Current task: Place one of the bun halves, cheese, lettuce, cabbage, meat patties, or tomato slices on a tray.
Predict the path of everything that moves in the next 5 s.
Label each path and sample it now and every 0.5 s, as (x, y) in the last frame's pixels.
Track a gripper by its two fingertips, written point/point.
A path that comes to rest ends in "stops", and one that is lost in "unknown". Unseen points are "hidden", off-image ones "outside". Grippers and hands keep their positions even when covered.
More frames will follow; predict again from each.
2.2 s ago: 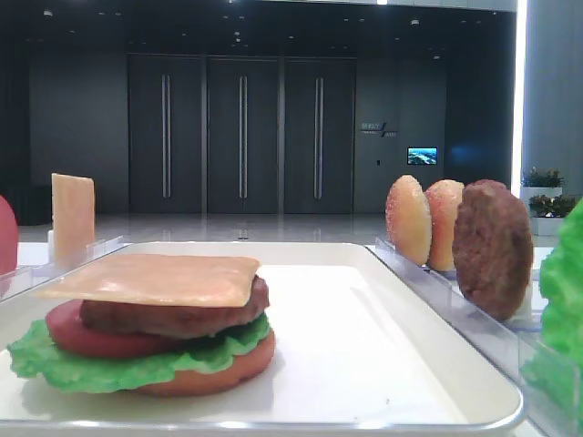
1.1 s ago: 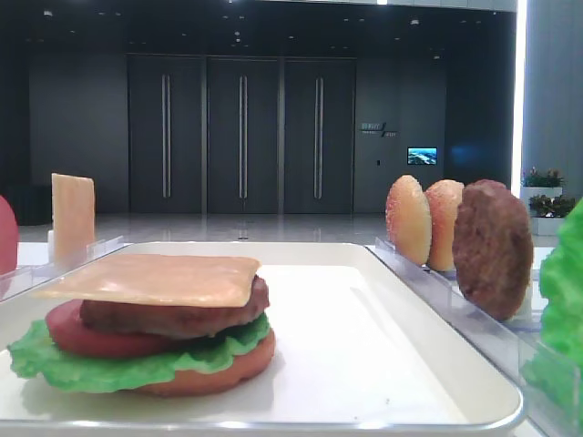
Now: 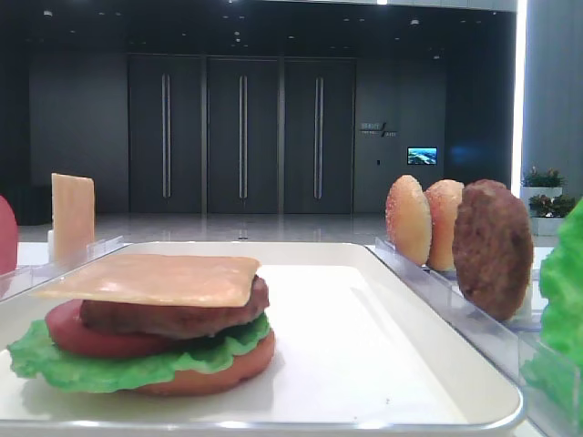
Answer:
sesame top bun half: (408, 220) (408, 220) (408, 220) (408, 220) (408, 220) (408, 220) (408, 220) (408, 220) (408, 220) (409, 201) (420, 134)
black robot gripper: outside outside outside (559, 53)/(575, 55) (339, 84)/(399, 102) (379, 138)/(444, 148) (366, 168)/(429, 181) (359, 191)/(424, 201) (377, 199)/(423, 198) (393, 182)/(424, 173) (402, 111)/(436, 100)

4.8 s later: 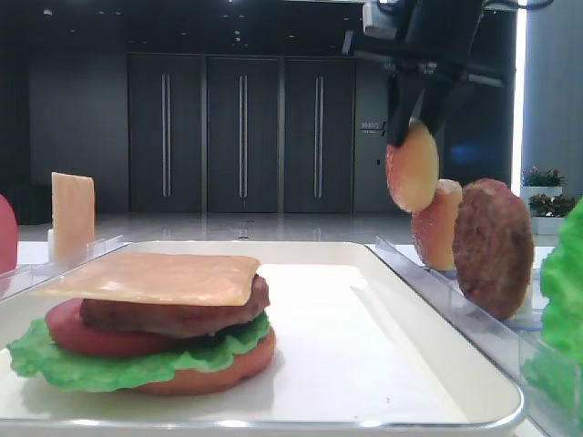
sesame top bun half: (412, 166) (436, 69) hidden hidden hidden hidden (116, 177) (138, 195) (143, 185) (144, 197) (123, 203)
black robot gripper: (394, 145)/(427, 135) (418, 43)/(455, 30) outside outside outside outside (124, 96)/(181, 148) (144, 123)/(203, 167) (148, 117)/(203, 159) (147, 131)/(200, 170) (126, 133)/(177, 176)

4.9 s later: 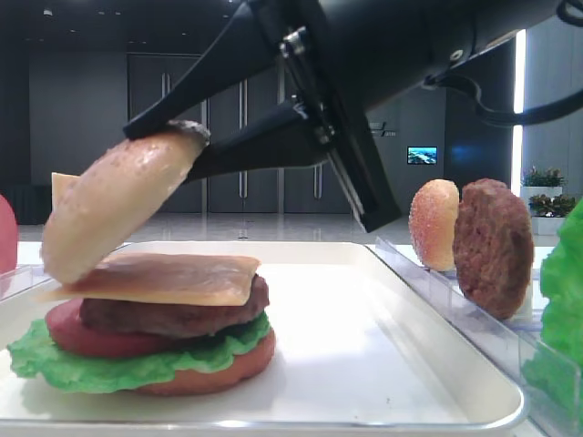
sesame top bun half: (123, 202) (121, 208) (144, 224) (160, 237) (167, 247) (170, 251) stops
black robot gripper: (127, 132)/(179, 174) (124, 138)/(170, 190) (119, 136)/(210, 218) (172, 111)/(269, 190) (244, 80)/(321, 140) outside outside outside outside outside outside

